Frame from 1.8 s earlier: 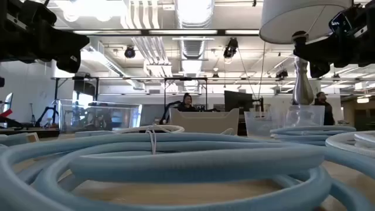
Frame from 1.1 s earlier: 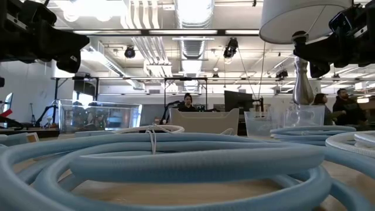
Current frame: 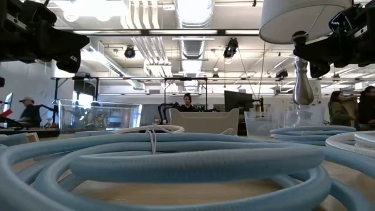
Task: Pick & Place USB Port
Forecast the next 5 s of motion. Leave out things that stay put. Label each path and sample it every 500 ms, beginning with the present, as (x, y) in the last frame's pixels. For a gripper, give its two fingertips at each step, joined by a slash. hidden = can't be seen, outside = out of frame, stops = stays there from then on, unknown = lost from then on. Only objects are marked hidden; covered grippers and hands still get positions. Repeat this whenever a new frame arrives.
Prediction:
small white coiled USB cable: (148, 131) (148, 131) (148, 131) (148, 131) (148, 131) (148, 131) (148, 131) (148, 131) (145, 129) (141, 127) (136, 125)
robot's left gripper: (88, 44)/(87, 43) (88, 44)/(87, 44) (88, 44)/(87, 43) (88, 44)/(87, 43) (88, 44)/(87, 43) (89, 41)/(88, 40) (97, 18)/(93, 11) (122, 27)/(119, 20) (141, 99)/(141, 96) (145, 135)/(146, 135) (153, 128)/(153, 128)
robot's right gripper: (295, 52)/(294, 53) (295, 52)/(294, 53) (295, 52)/(294, 53) (295, 52)/(294, 53) (295, 46)/(294, 48) (296, 27)/(295, 29) outside (261, 4)/(257, 11) (244, 21)/(241, 28) (242, 30)/(240, 37) (242, 32)/(240, 38)

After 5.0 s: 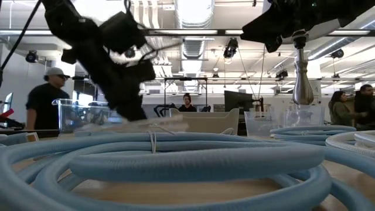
small white coiled USB cable: (136, 125) (135, 74) (117, 65) (109, 92) (101, 114) (103, 115) stops
robot's left gripper: (153, 128)/(153, 128) (142, 68)/(142, 68) (113, 56)/(113, 56) (96, 83)/(96, 83) (100, 99)/(101, 100) (98, 101)/(100, 106) (102, 84)/(105, 90) (100, 95)/(102, 100) (123, 69)/(127, 69) (143, 59)/(143, 53) (144, 63)/(143, 57)
robot's right gripper: (242, 32)/(240, 38) (242, 33)/(241, 39) (242, 33)/(241, 39) (243, 35)/(242, 41) (243, 35)/(242, 41) (243, 35)/(242, 41) (243, 35)/(242, 41) (243, 36)/(242, 41) (243, 36)/(242, 42) (264, 13)/(256, 25) (360, 55)/(329, 75)

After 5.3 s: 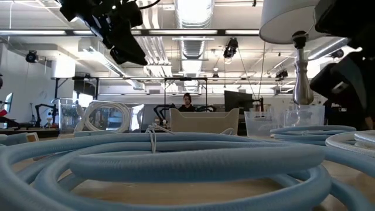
large white coiled USB cable: (355, 144) (357, 145) (354, 144) (338, 79) (264, 81) (203, 85) (198, 91) (194, 97) (189, 103) (183, 103) (159, 100)
robot's left gripper: (146, 63)/(145, 56) (151, 58)/(149, 52) (151, 57)/(150, 51) (155, 54)/(154, 47) (168, 34)/(167, 26) (184, 54)/(185, 50) (195, 74)/(197, 71) (180, 94)/(181, 93) (178, 98)/(178, 98) (177, 97)/(177, 97) (150, 102)/(150, 103)
robot's right gripper: outside/(370, 111) outside/(364, 143) outside/(372, 172) (331, 89)/(327, 91) (232, 52)/(232, 53) (207, 75)/(208, 75) (198, 88)/(198, 88) (194, 86)/(195, 85) (192, 82)/(193, 82) (194, 86)/(197, 84) (196, 86)/(199, 84)

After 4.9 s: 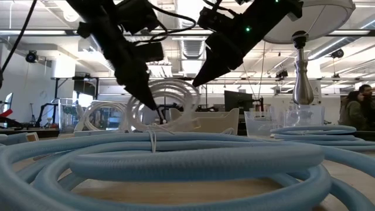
large white coiled USB cable: (163, 106) (144, 75) (129, 77) (113, 78) (107, 94) (106, 103) (105, 108) (106, 113) stops
robot's left gripper: (154, 107)/(154, 107) (134, 65)/(135, 65) (111, 38)/(112, 38) (98, 59)/(98, 59) (97, 85)/(97, 85) (94, 97)/(95, 98) (92, 100)/(94, 104) (88, 92)/(92, 101) (96, 84)/(101, 90) (121, 86)/(126, 88) (146, 74)/(150, 72)
robot's right gripper: (195, 85)/(198, 83) (199, 89)/(202, 86) (199, 89)/(202, 86) (199, 89)/(202, 86) (199, 89)/(202, 86) (199, 89)/(202, 86) (199, 89)/(202, 86) (199, 89)/(202, 87) (200, 91)/(203, 88) (201, 94)/(203, 93) (204, 95)/(203, 96)

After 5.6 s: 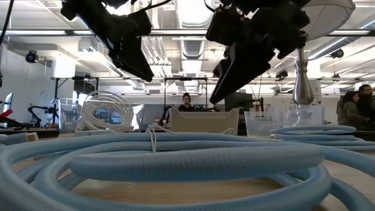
blue coiled USB cable: (314, 135) (314, 135) (314, 135) (316, 137) (316, 137) (312, 134) (307, 131) (290, 119) (254, 92) (218, 65) (213, 71)
robot's right gripper: (218, 97)/(212, 101) (225, 95)/(215, 99) (250, 112)/(240, 117) (293, 121)/(285, 123) (311, 133)/(309, 133) (308, 130)/(306, 131) (318, 150)/(316, 148) (301, 115)/(300, 116) (232, 51)/(232, 52) (203, 50)/(204, 50) (201, 78)/(202, 78)

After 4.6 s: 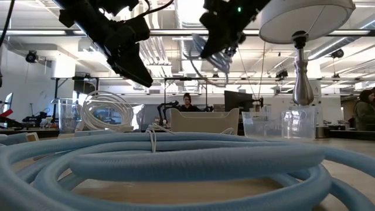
blue coiled USB cable: (211, 59) (213, 74) (216, 88) (215, 99) (211, 107) (204, 115) stops
robot's left gripper: (150, 84)/(151, 81) (150, 84)/(151, 81) (151, 84)/(153, 80) (152, 82)/(154, 79) (152, 82)/(154, 79) (152, 82)/(154, 79) (152, 82)/(153, 78) (151, 81)/(153, 76) (92, 91)/(78, 80) outside outside
robot's right gripper: (203, 58)/(203, 58) (203, 82)/(204, 82) (208, 91)/(209, 92) (208, 92)/(211, 92) (206, 92)/(210, 92) (201, 84)/(207, 85) (193, 73)/(196, 77) (214, 59)/(209, 70) (221, 54)/(214, 67) (224, 57)/(216, 70) (224, 58)/(216, 70)

